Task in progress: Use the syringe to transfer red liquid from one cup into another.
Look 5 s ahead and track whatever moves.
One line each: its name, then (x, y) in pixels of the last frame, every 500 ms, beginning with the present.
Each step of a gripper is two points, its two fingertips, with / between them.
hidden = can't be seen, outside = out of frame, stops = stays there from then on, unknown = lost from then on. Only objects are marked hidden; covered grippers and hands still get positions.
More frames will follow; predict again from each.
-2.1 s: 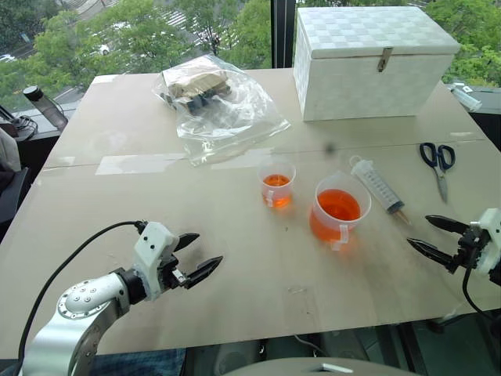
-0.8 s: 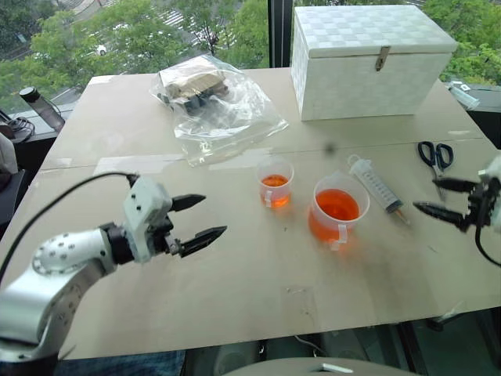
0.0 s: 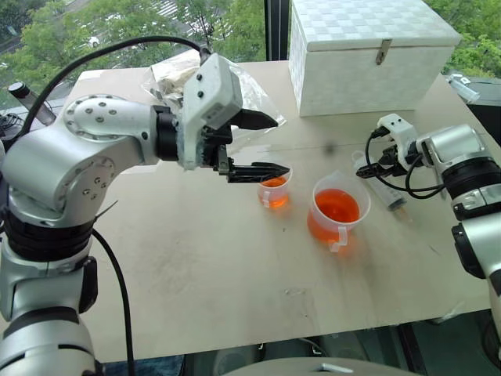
clear plastic syringe: (379, 188) (385, 163) (383, 85) (374, 106) (359, 143) (349, 164) (349, 163) (356, 159) (351, 159) (350, 159) (358, 119)
left gripper: (279, 124)/(290, 169) (277, 111)/(292, 155) (282, 38)/(312, 74) (317, 42)/(347, 75) (345, 75)/(374, 110) (364, 107)/(385, 133) (378, 120)/(382, 128) (389, 111)/(395, 117) (385, 99)/(393, 108) (340, 31)/(362, 53) (277, 23)/(299, 45)
right gripper: (371, 163)/(355, 174) (379, 143)/(363, 153) (394, 52)/(365, 62) (393, 80)/(360, 85) (376, 121)/(344, 130) (363, 145)/(333, 156) (363, 144)/(331, 153) (371, 144)/(338, 151) (364, 150)/(333, 160) (363, 147)/(332, 154) (373, 106)/(337, 112)

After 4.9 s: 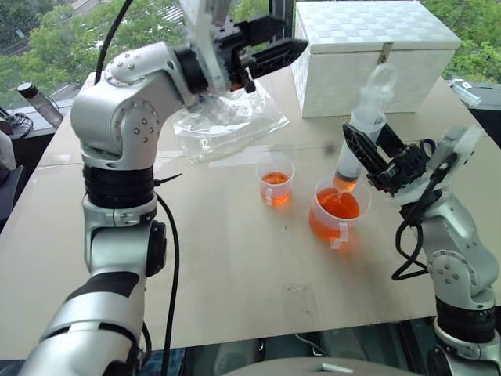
clear plastic syringe: (363, 132) (337, 69) (271, 82) (259, 85) (258, 86) (256, 87) (256, 91) (259, 96) (276, 80) (320, 86) (400, 161)
left gripper: (286, 21)/(308, 43) (242, 31)/(262, 52) (227, 0)/(250, 0) (250, 0)/(271, 3) (268, 2)/(273, 9) (268, 5)/(274, 12) (273, 19)/(278, 26) (275, 32)/(281, 39) (253, 13)/(282, 30) (160, 30)/(192, 33) (165, 161)/(189, 176)
right gripper: (378, 119)/(343, 125) (352, 55)/(314, 64) (279, 62)/(250, 71) (266, 66)/(235, 78) (265, 68)/(234, 80) (262, 68)/(231, 79) (263, 68)/(233, 78) (266, 70)/(235, 81) (285, 52)/(254, 61) (328, 55)/(300, 59) (392, 135)/(377, 144)

